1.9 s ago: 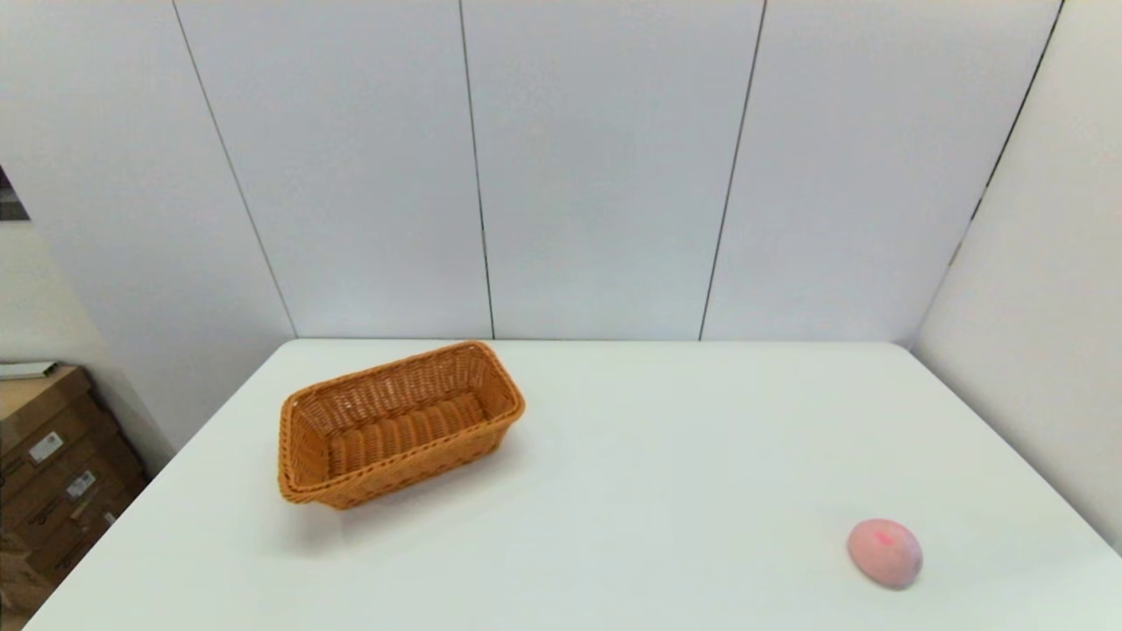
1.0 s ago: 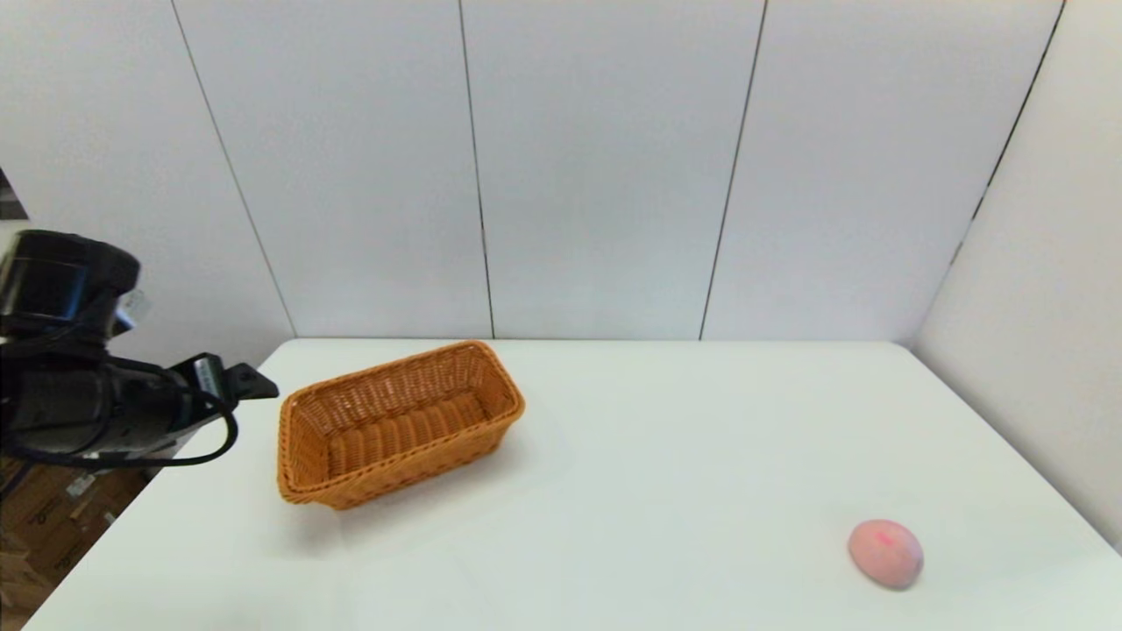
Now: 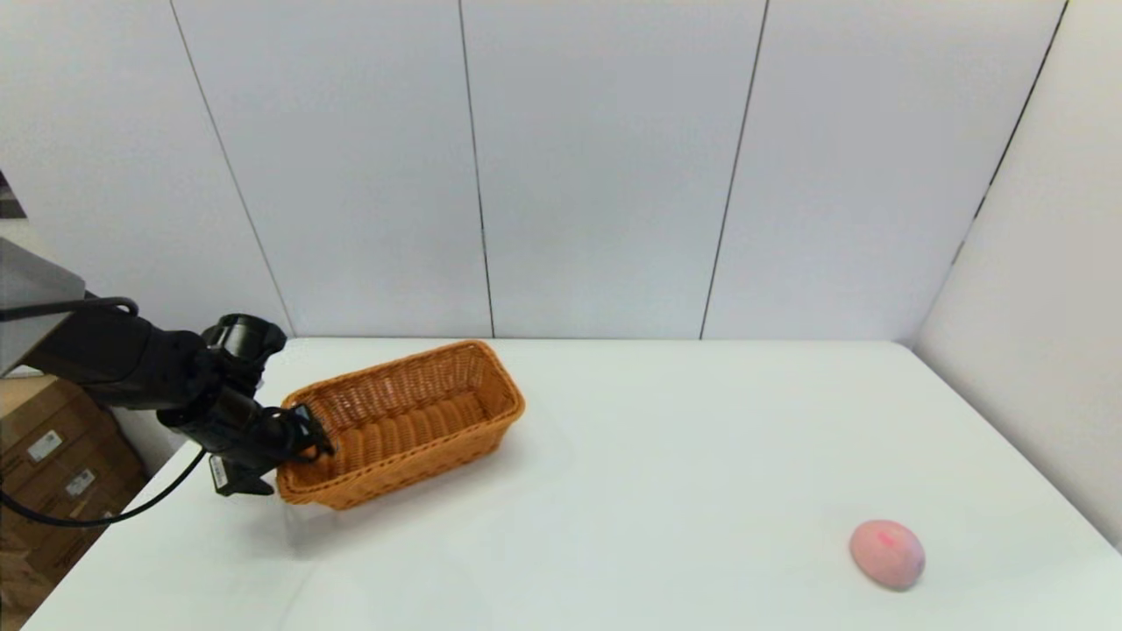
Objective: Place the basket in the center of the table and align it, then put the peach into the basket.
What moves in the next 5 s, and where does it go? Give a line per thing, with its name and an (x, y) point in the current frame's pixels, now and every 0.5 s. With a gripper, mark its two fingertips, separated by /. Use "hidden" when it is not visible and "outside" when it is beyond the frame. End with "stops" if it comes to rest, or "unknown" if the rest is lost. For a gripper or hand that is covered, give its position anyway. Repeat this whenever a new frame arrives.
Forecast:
brown wicker basket: (400, 426) (396, 424) (431, 423) (518, 432) (596, 456) (624, 482) stops
left gripper: (333, 452)/(273, 491) (315, 465)/(293, 474) (346, 458)/(324, 467) (422, 455)/(400, 464) (493, 465)/(471, 473) (528, 477)/(482, 488) (493, 427)/(431, 446) (338, 401)/(247, 423) (223, 495)/(109, 536) (161, 545)/(35, 596) outside

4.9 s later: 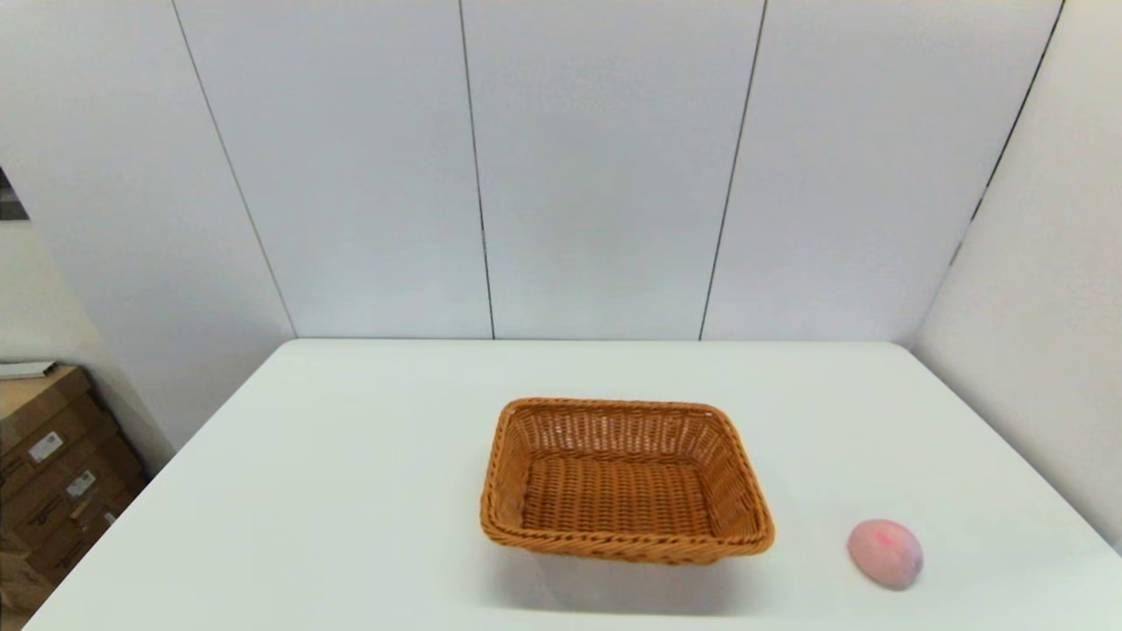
pink peach: (885, 552) (885, 552) (885, 552) (885, 552) (885, 552) (885, 552) (888, 550) (875, 511) (810, 461) (708, 453) (665, 483)
right gripper: outside outside outside outside (970, 518)/(1064, 541) (863, 519)/(960, 529) (853, 534)/(932, 546) (855, 498)/(902, 507) (796, 450)/(838, 451) (693, 445)/(735, 441) (645, 452)/(716, 434)

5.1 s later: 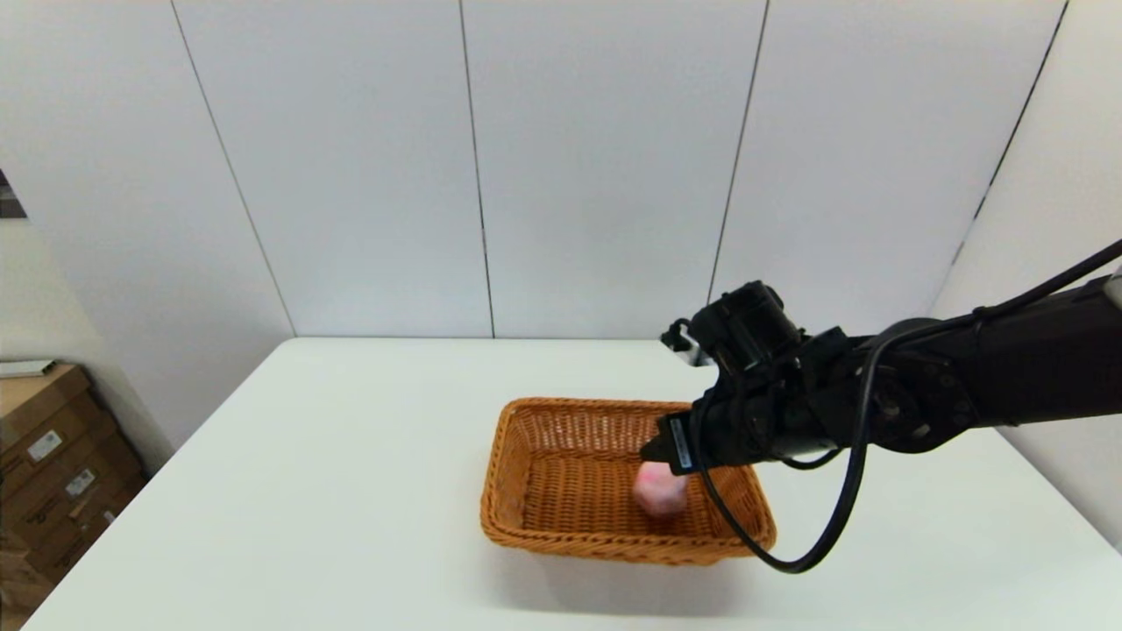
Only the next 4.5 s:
right gripper: (640, 452)/(715, 433) (724, 414)/(788, 402) (883, 399)/(957, 391) (953, 416)/(1032, 413) (987, 466)/(1083, 470) outside outside outside outside outside

